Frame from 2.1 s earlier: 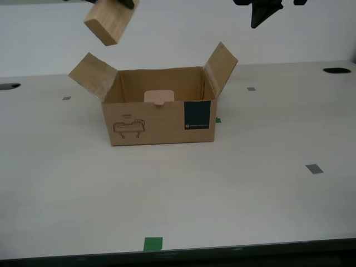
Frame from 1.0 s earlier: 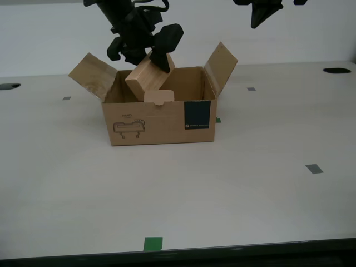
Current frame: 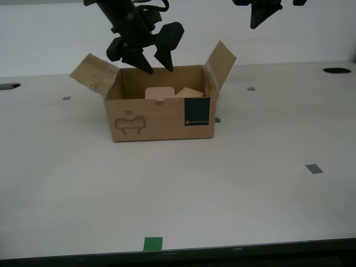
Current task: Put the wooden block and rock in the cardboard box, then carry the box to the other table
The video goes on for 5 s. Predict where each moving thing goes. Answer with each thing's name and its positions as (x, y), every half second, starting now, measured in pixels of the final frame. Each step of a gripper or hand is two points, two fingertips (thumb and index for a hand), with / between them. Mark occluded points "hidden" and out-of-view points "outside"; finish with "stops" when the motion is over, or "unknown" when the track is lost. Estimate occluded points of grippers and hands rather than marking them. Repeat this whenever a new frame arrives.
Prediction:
left gripper: (152, 73)/(172, 71) outside outside outside (10, 8)/(46, 16) (20, 31)/(54, 35) (26, 45)/(59, 47) stops
right gripper: (251, 28)/(254, 28) (251, 28)/(254, 29) (251, 29)/(254, 29) (251, 29)/(254, 29) (250, 26)/(255, 26) (237, 14)/(255, 17) (228, 7)/(254, 12) (223, 3)/(250, 8) (223, 2)/(250, 7) (227, 7)/(255, 10) (232, 11)/(261, 12)
human hand: outside outside outside outside outside outside (298, 105)/(295, 109) (254, 98)/(255, 103) outside outside outside

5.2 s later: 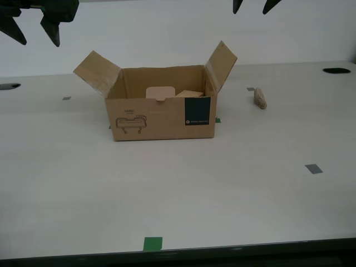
left gripper: (25, 45)/(58, 46) (26, 45)/(59, 46) (30, 46)/(62, 46) (33, 46)/(65, 46) stops
right gripper: (234, 13)/(264, 14) (242, 41)/(271, 39) (253, 70)/(281, 65) (251, 83)/(279, 78) (251, 87)/(277, 83) (251, 92)/(276, 88) (250, 96)/(274, 92) (249, 98)/(272, 96) (248, 101)/(271, 98) (251, 102)/(270, 98) (253, 102)/(268, 98)

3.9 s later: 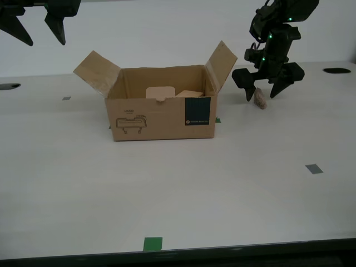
speckled rock: (260, 98) (261, 99) (261, 99) (262, 100) (266, 61) (269, 10) (246, 0) (211, 15) (192, 42) (189, 67) (188, 83)
left gripper: (32, 46)/(64, 45) (33, 46)/(65, 45) (34, 46)/(66, 45) (34, 46)/(67, 45) (34, 46)/(67, 44) (36, 45)/(67, 43) (38, 45)/(69, 42) (39, 45)/(70, 42) stops
right gripper: (248, 101)/(271, 98) (250, 102)/(270, 98) (252, 102)/(268, 98) (255, 103)/(266, 98) (257, 63)/(270, 59) (258, 11)/(273, 7) (233, 0)/(248, 0) (198, 15)/(213, 12) (179, 43)/(194, 39) (176, 61)/(192, 56) (175, 63)/(192, 59)

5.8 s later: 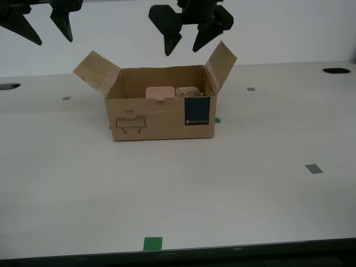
left gripper: (41, 45)/(72, 42) (46, 32)/(76, 26) (46, 12)/(76, 7) (43, 4)/(74, 0) (40, 7)/(75, 1) (40, 10)/(77, 2) (46, 18)/(82, 11) (59, 44)/(92, 37) (69, 63)/(99, 54) (81, 80)/(107, 66) (88, 89)/(113, 74)
right gripper: (167, 56)/(194, 52) outside outside outside outside outside (223, 21)/(253, 30) (223, 37)/(252, 45) (218, 36)/(247, 47) (215, 42)/(244, 53) (212, 55)/(240, 66)

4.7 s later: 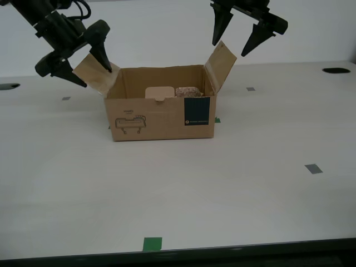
open cardboard box: (160, 99) (160, 99) (160, 99) (161, 99) (161, 99) (161, 99) (159, 93) (157, 87) (157, 83) (155, 74) (154, 73)
wooden block: (183, 105) (183, 105) (183, 105) (184, 105) (185, 105) (184, 104) (182, 100) (181, 95) (181, 90) (178, 83) (178, 83)
speckled rock: (188, 93) (188, 93) (188, 93) (189, 93) (189, 93) (189, 93) (187, 88) (186, 83) (186, 77) (184, 71) (184, 71)
left gripper: (86, 87)/(111, 72) (89, 90)/(115, 76) (93, 92)/(117, 78) (96, 92)/(120, 78) (105, 88)/(118, 80) (111, 84)/(116, 81) (109, 77)/(113, 74) (107, 71)/(110, 67) (105, 68)/(108, 64) (101, 55)/(105, 52) (99, 52)/(103, 48)
right gripper: (214, 45)/(243, 56) (210, 62)/(238, 72) (204, 65)/(231, 75) (202, 66)/(228, 74) (206, 68)/(220, 73) (211, 70)/(214, 72) (211, 66)/(214, 68) (211, 60)/(214, 62) (211, 54)/(213, 56) (211, 48)/(213, 50) (211, 49)/(214, 50)

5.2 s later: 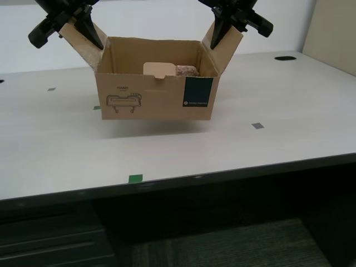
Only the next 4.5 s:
open cardboard box: (155, 73) (150, 75) (148, 75) stops
wooden block: (179, 84) (175, 86) (173, 86) stops
right gripper: (211, 49)/(214, 51) (209, 51)/(211, 53) (207, 52)/(210, 54) stops

